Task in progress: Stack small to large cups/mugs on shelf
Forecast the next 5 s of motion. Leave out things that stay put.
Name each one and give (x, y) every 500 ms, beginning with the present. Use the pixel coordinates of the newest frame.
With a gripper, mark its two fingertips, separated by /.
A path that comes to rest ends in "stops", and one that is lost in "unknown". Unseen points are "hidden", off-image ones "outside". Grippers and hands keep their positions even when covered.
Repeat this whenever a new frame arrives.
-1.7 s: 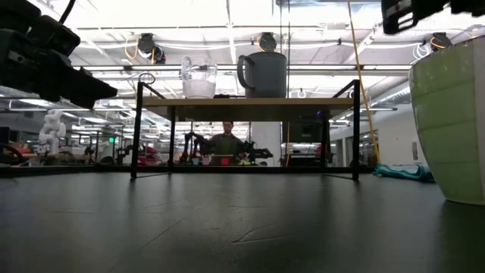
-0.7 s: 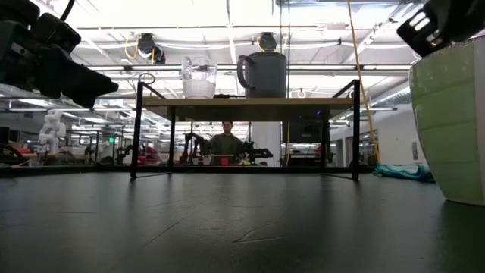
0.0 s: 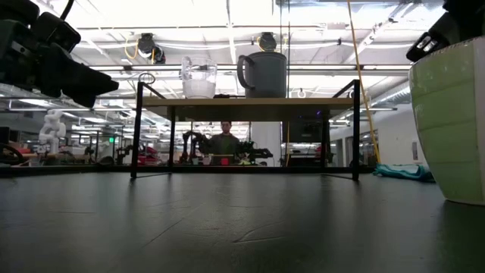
green and white mug: (456, 120) (456, 120) (458, 119) (460, 117) (463, 116) (468, 111) (460, 92) (438, 64) (430, 55) (434, 60) (438, 69)
right gripper: (408, 58)/(455, 64) (405, 64)/(452, 71) (403, 71)/(448, 76) (401, 74)/(445, 77) (400, 73)/(443, 79) (398, 73)/(441, 84) (387, 59)/(425, 76) (381, 29)/(413, 45) (409, 12)/(435, 23) (436, 12)/(457, 24) (448, 20)/(467, 33)

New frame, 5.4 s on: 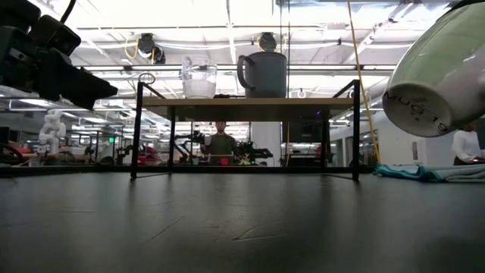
green and white mug: (440, 74) (432, 39) (402, 11) (359, 3) (342, 12) (326, 32) (318, 51) (319, 57) (319, 72) (314, 76) (312, 73)
right gripper: (450, 23)/(470, 36) (451, 9)/(470, 19) (402, 41)/(428, 15) (394, 23)/(380, 3) (382, 17)/(366, 3) (362, 25)/(348, 16) (348, 39)/(335, 34) (343, 42)/(330, 42) (335, 59)/(324, 58) (329, 61)/(320, 61) (325, 58)/(316, 58)

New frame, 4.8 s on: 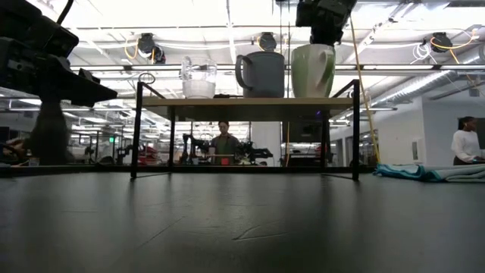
left gripper: (91, 106)/(117, 95) (90, 107)/(117, 95) (90, 108)/(117, 95) (92, 101)/(118, 85) (93, 95)/(119, 75) (95, 89)/(120, 67) (95, 87)/(122, 65) (95, 88)/(122, 65) (96, 88)/(121, 64) stops
right gripper: (326, 58)/(318, 58) (324, 58)/(314, 58) (324, 52)/(308, 52) (345, 42)/(345, 43) (367, 31)/(383, 34) (389, 20)/(417, 30) (413, 30)/(438, 52) (430, 11)/(451, 38) (406, 27)/(433, 52) (382, 42)/(415, 65) (366, 54)/(402, 79)

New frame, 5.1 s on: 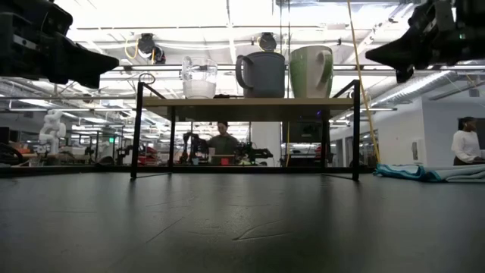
left gripper: (96, 88)/(119, 62) (96, 88)/(119, 62) (95, 89)/(120, 64) (95, 90)/(117, 65) (94, 90)/(114, 68) (97, 90)/(114, 81) (114, 98)/(123, 94) (117, 103)/(124, 99) (119, 106)/(125, 102) stops
right gripper: (365, 55)/(400, 82) (370, 61)/(400, 90) (373, 61)/(394, 96) (386, 56)/(396, 92) (395, 55)/(397, 90) (385, 68)/(395, 92) (384, 65)/(393, 91) (385, 66)/(393, 93) (385, 67)/(393, 96) stops

